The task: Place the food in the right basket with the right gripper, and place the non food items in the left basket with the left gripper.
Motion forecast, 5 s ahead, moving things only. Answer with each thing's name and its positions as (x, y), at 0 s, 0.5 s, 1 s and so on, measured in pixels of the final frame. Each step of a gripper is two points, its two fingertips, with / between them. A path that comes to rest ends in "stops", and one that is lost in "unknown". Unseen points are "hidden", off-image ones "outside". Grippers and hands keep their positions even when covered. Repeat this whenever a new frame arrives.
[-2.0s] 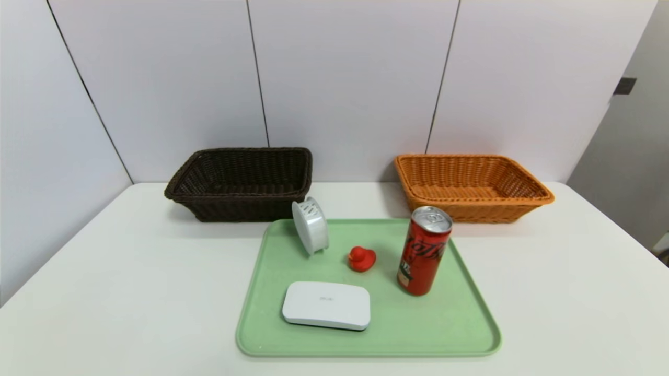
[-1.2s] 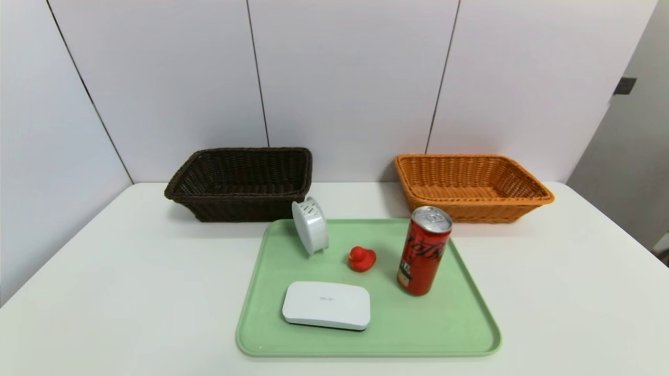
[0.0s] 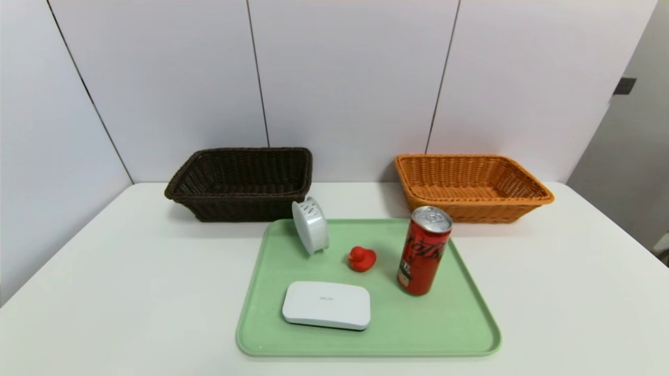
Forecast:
white round alarm clock: (310, 226) (310, 226) (310, 226) (310, 226) (310, 226) (310, 226) (310, 226) (309, 226) (305, 232) (300, 236) (279, 214)
left gripper: outside (123, 272)/(60, 262) (207, 238)/(154, 231) (294, 222)/(247, 217) (333, 218)/(282, 216) (338, 212)/(282, 217) (337, 218)/(286, 224) (327, 223)/(289, 229) (317, 228)/(293, 232) (315, 231)/(287, 235) (296, 206)/(264, 210)
right gripper: outside (664, 291)/(668, 272) (608, 267)/(650, 248) (569, 264)/(616, 244) (560, 269)/(607, 251) (555, 271)/(602, 254) (554, 281)/(600, 263) (554, 286)/(601, 268) stops

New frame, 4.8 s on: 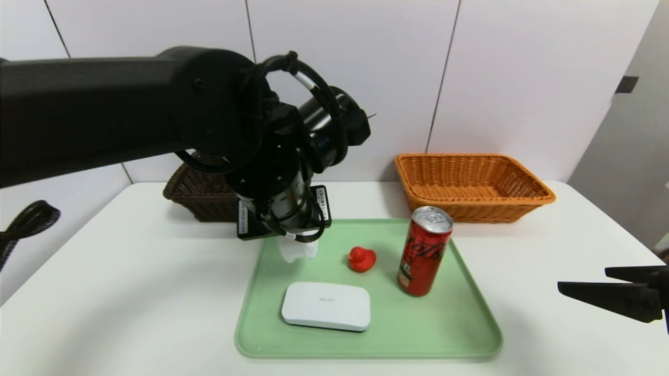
white round alarm clock: (296, 227) (254, 194) (233, 174) (213, 154) (205, 153) (207, 173) (222, 189) stops
left gripper: (313, 220)/(281, 225) (272, 184)/(238, 187) (247, 167)/(218, 169) (223, 151)/(200, 151) (210, 151)/(191, 151) (210, 163)/(184, 161) (214, 146)/(174, 145) (225, 114)/(183, 113) (285, 127)/(241, 122) (326, 187)/(286, 169) (320, 266)/(302, 215)
right gripper: (557, 286)/(604, 272) (559, 284)/(606, 270) (562, 291)/(609, 276) (566, 298)/(613, 283) (571, 302)/(618, 286) (576, 303)/(622, 286) (578, 303)/(624, 286) (578, 305)/(624, 289) (582, 309)/(627, 292) stops

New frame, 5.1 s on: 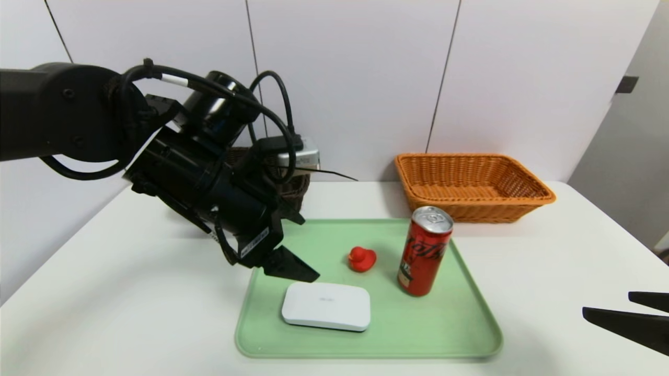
flat white box: (326, 306) (326, 306) (326, 306) (326, 306) (326, 306) (326, 306) (326, 301) (326, 274) (315, 200) (280, 155) (268, 158)
left gripper: (319, 277)/(304, 221) (324, 308)/(316, 246) (329, 339)/(328, 270) (333, 346)/(332, 279) (333, 348)/(332, 282) (336, 345)/(334, 282) (335, 330)/(331, 278) (336, 296)/(325, 252) (332, 214)/(306, 181) (296, 163)/(271, 141) (283, 164)/(259, 145)
right gripper: (582, 312)/(628, 296) (582, 314)/(628, 298) (581, 316)/(628, 299) (581, 317)/(628, 302) (581, 319)/(627, 303) (581, 320)/(628, 304) (583, 320)/(630, 303) (585, 320)/(632, 303) (587, 321)/(633, 304) stops

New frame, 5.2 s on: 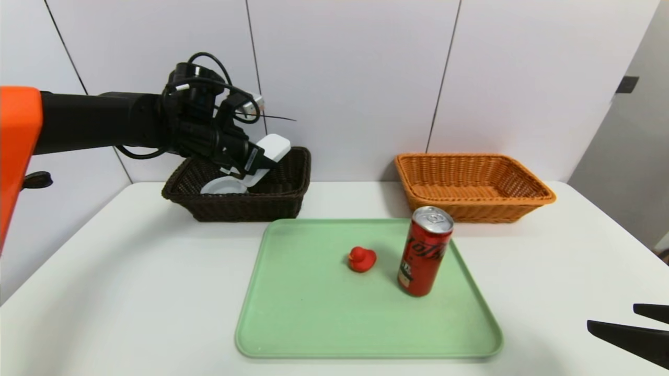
flat white box: (263, 160) (267, 170) (271, 181) (274, 189) (274, 189) hidden hidden hidden (274, 189) stops
left gripper: (277, 165)/(255, 147) (284, 158)/(257, 140) (291, 150)/(260, 133) (306, 149)/(270, 133) (346, 182)/(310, 165) (360, 252)/(335, 219) (367, 262)/(342, 228) (374, 272)/(349, 237) (380, 281)/(354, 244) (378, 279)/(355, 246) (373, 271)/(356, 250)
right gripper: (587, 325)/(633, 308) (588, 324)/(634, 308) (588, 324)/(635, 309) (589, 324)/(636, 309) (594, 325)/(640, 309) (596, 327)/(641, 311) (594, 330)/(640, 315) (592, 334)/(639, 318) stops

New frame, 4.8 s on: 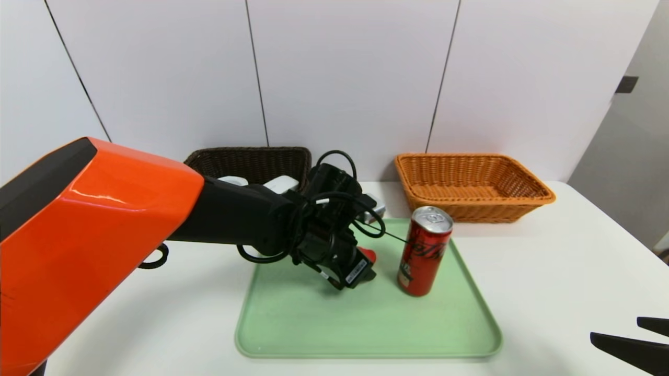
red rubber duck: (362, 259) (360, 255) (331, 214) (301, 170) (268, 150) (266, 167) (266, 177) stops
left gripper: (375, 275)/(356, 250) (368, 266)/(355, 250) (338, 224)/(325, 210) (306, 179)/(293, 168) (270, 159)/(258, 149) (264, 174)/(249, 162) (268, 168)/(242, 156) (268, 183)/(234, 167) (265, 224)/(227, 198) (263, 273)/(221, 233) (266, 281)/(222, 238)
right gripper: (591, 336)/(637, 321) (592, 336)/(638, 321) (592, 335)/(638, 319) (593, 333)/(639, 317) (593, 334)/(639, 317) (594, 334)/(640, 317) (596, 333)/(643, 316) (601, 342)/(645, 315) (587, 336)/(627, 300) (557, 313)/(591, 270) (488, 292)/(524, 247)

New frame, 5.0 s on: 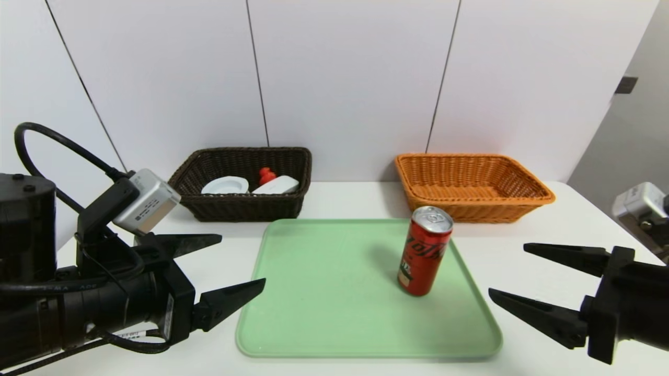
red cola can: (424, 251) (424, 251) (424, 251) (424, 251) (424, 251) (426, 250) (426, 245) (424, 222) (436, 189) (456, 155) (470, 129)
right gripper: (488, 292)/(524, 247) (443, 273)/(482, 233) (409, 263)/(449, 229) (399, 249)/(441, 224) (395, 242)/(438, 221) (401, 239)/(435, 224) (402, 234)/(435, 222) (399, 211)/(433, 200) (413, 178)/(446, 169) (434, 143)/(466, 137) (450, 118)/(481, 114)

